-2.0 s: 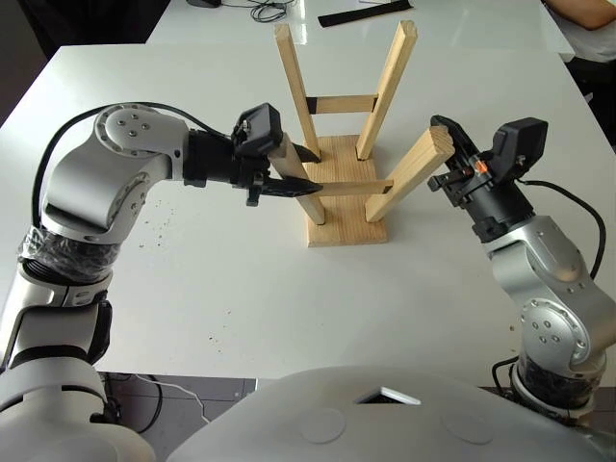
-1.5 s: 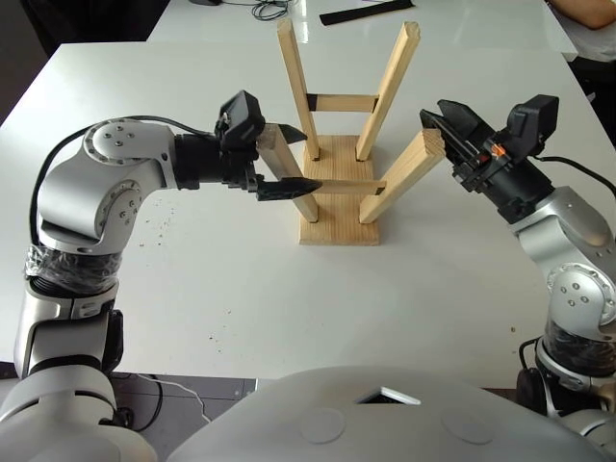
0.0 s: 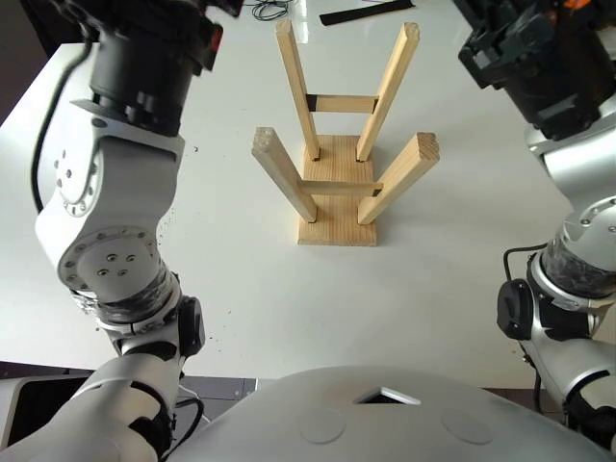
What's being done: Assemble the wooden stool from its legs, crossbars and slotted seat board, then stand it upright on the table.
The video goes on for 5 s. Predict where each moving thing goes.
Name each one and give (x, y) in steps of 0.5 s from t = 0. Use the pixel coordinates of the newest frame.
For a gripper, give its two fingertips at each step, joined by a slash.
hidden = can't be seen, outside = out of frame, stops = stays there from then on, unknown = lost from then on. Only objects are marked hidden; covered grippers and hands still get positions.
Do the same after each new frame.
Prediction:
wooden stool: (343, 156) (344, 157) (344, 156) (344, 155) (347, 154) (348, 154) (348, 158) (353, 168) (359, 179) (357, 189) (346, 200)
left gripper: (245, 0)/(173, 0) (303, 54)/(242, 63) (248, 33)/(180, 38) (192, 12)/(119, 14) (200, 97)/(149, 92) (286, 237)/(278, 228) (312, 231)/(309, 230) (287, 240)/(284, 238) (263, 248)/(260, 246) (246, 248)/(243, 246) (241, 235)/(237, 233)
right gripper: (428, 0)/(452, 0) (375, 84)/(394, 67) (418, 52)/(438, 41) (461, 19)/(483, 16) (456, 55)/(472, 54) (389, 149)/(392, 146) (365, 168)/(368, 164) (387, 178)/(390, 174) (409, 188)/(412, 183) (421, 202)/(424, 197) (418, 222)/(421, 217)

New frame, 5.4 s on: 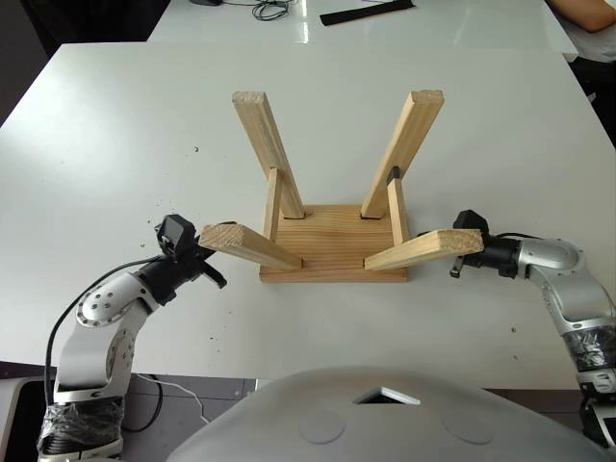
wooden stool: (337, 208) (337, 208) (336, 208) (336, 207) (339, 205) (341, 203) (342, 196) (343, 188) (345, 181) (342, 167) (353, 162)
left gripper: (237, 225)/(232, 222) (211, 244)/(206, 239) (232, 253)/(224, 243) (257, 273)/(244, 252) (274, 266)/(263, 246) (291, 259)/(281, 240) (293, 244)/(283, 231) (295, 228)/(286, 222) (297, 213)/(288, 213) (268, 135)/(267, 141) (263, 166)/(260, 175)
right gripper: (415, 239)/(418, 234) (429, 223)/(433, 218) (419, 235)/(424, 223) (420, 279)/(430, 256) (400, 275)/(409, 253) (381, 270)/(389, 250) (390, 250)/(398, 235) (398, 229)/(407, 220) (406, 209)/(416, 205) (425, 144)/(423, 152) (384, 142)/(387, 156)

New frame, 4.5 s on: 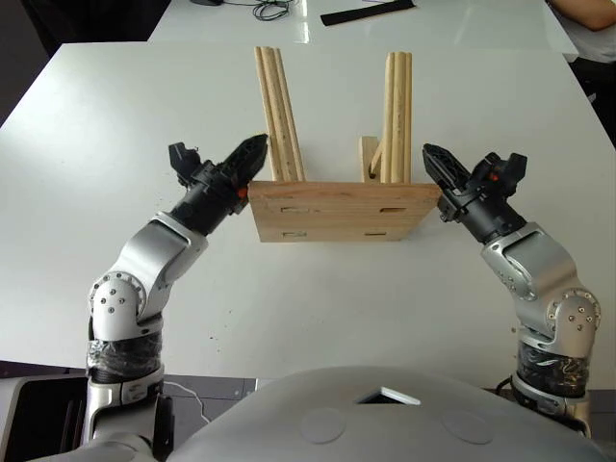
wooden stool: (342, 167) (353, 162) (354, 162) (354, 162) (354, 162) (354, 163) (353, 165) (348, 172) (341, 178) (348, 170) (354, 134)
left gripper: (268, 135)/(267, 141) (263, 166)/(260, 175) (211, 205)/(211, 212) (246, 220)/(244, 211) (282, 235)/(276, 211) (295, 234)/(288, 212) (295, 234)/(288, 215) (291, 244)/(284, 224) (286, 257)/(278, 238) (282, 248)/(274, 228) (256, 182)/(252, 179)
right gripper: (425, 144)/(423, 152) (384, 142)/(387, 156) (460, 181)/(463, 184) (434, 206)/(440, 197) (407, 231)/(418, 211) (402, 232)/(412, 211) (401, 232)/(410, 213) (403, 239)/(412, 219) (410, 248)/(418, 226) (423, 238)/(433, 218) (436, 198)/(446, 191)

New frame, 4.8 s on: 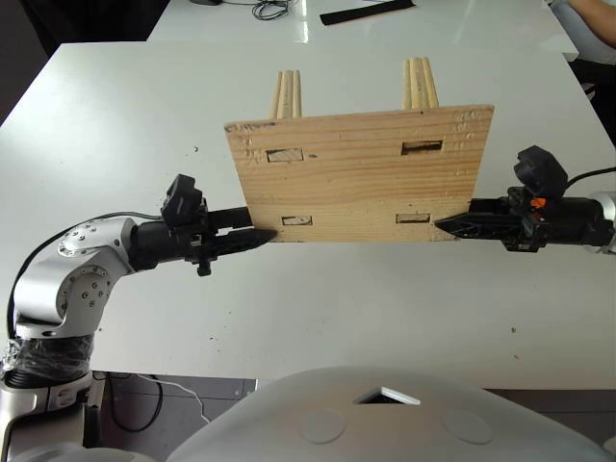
wooden stool: (357, 161) (348, 95) (344, 53) (339, 115) (345, 110) (346, 107) (347, 105) (346, 103) (343, 103) stops
left gripper: (277, 233)/(269, 213) (225, 105)/(227, 128) (212, 57)/(229, 101) (232, 114)/(246, 143) (244, 97)/(255, 127) (206, 76)/(216, 105) (168, 55)/(177, 83) (145, 42)/(154, 69) outside outside outside
right gripper: (434, 223)/(446, 205) (439, 161)/(447, 171) (487, 13)/(466, 67) (434, 90)/(423, 128) (433, 100)/(423, 135) (444, 83)/(440, 115) (455, 65)/(456, 95) (461, 55)/(466, 84) outside outside outside

